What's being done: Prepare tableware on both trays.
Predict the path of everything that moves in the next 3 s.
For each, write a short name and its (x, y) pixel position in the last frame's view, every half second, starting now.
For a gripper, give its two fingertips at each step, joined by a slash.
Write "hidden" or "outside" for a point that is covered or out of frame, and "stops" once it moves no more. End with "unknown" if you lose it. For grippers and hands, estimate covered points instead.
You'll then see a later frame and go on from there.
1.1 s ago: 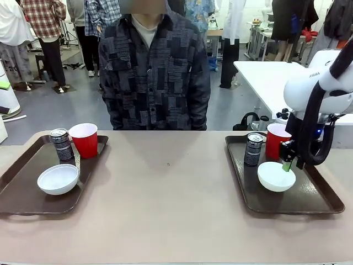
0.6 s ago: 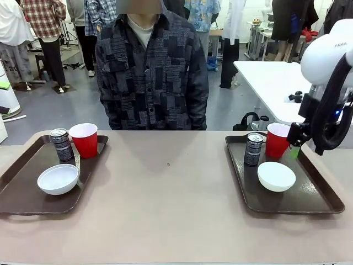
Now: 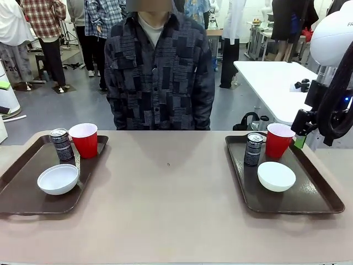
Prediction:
robot's right gripper: (327, 145)/(300, 147) (327, 145)/(300, 147) (323, 142)/(297, 142) outside/(338, 106) outside stops

